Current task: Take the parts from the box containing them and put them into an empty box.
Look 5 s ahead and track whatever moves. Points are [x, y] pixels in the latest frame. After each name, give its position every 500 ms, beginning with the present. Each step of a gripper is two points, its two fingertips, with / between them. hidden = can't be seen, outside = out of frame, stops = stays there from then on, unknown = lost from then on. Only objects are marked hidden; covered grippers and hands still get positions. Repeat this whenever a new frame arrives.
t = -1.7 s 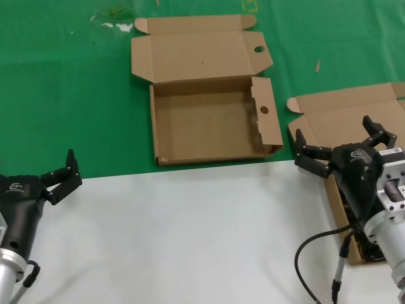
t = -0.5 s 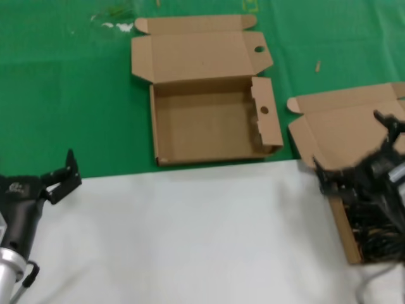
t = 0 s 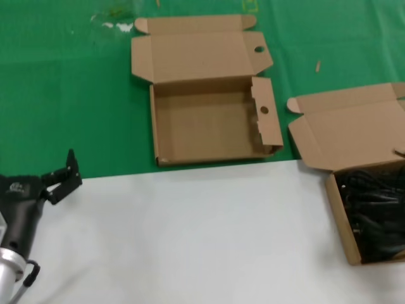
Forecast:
black bundled power cord with plug: [387, 200] [387, 200] [387, 200] [387, 200] [387, 200] [387, 197] [387, 188] [388, 176] [361, 158] [277, 136] [205, 120]
black coiled cable bundle: [381, 184] [381, 184] [381, 184] [381, 184] [381, 184] [381, 183] [381, 179] [386, 170] [362, 153] [275, 131] [202, 116]
right gripper: [387, 217]/[394, 151] [389, 217]/[395, 150] [392, 217]/[396, 150] [394, 217]/[397, 149] [390, 215]/[393, 153] [391, 203]/[393, 167] [392, 193]/[393, 176] [395, 182]/[397, 167] [370, 165]/[372, 150] [284, 142]/[286, 128] [210, 124]/[211, 109]

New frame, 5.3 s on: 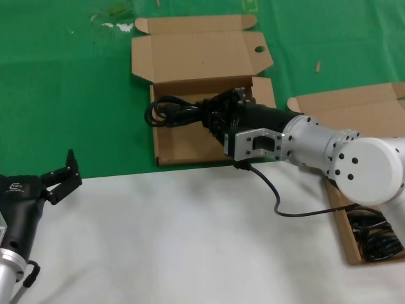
black bundled power cord with plug: [192, 116] [184, 122] stops
right gripper: [196, 118]/[197, 103] [196, 129]/[197, 95] [199, 135]/[200, 89] [201, 139]/[203, 84] [204, 144]/[206, 79] [205, 145]/[207, 78] [202, 142]/[215, 76] [211, 136]/[240, 76] [228, 128]/[274, 79] [254, 124]/[313, 89] [285, 127]/[352, 107]

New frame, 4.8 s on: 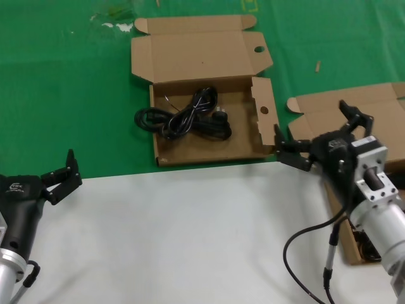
right gripper: [276, 125]/[341, 101] [299, 129]/[368, 117] stops

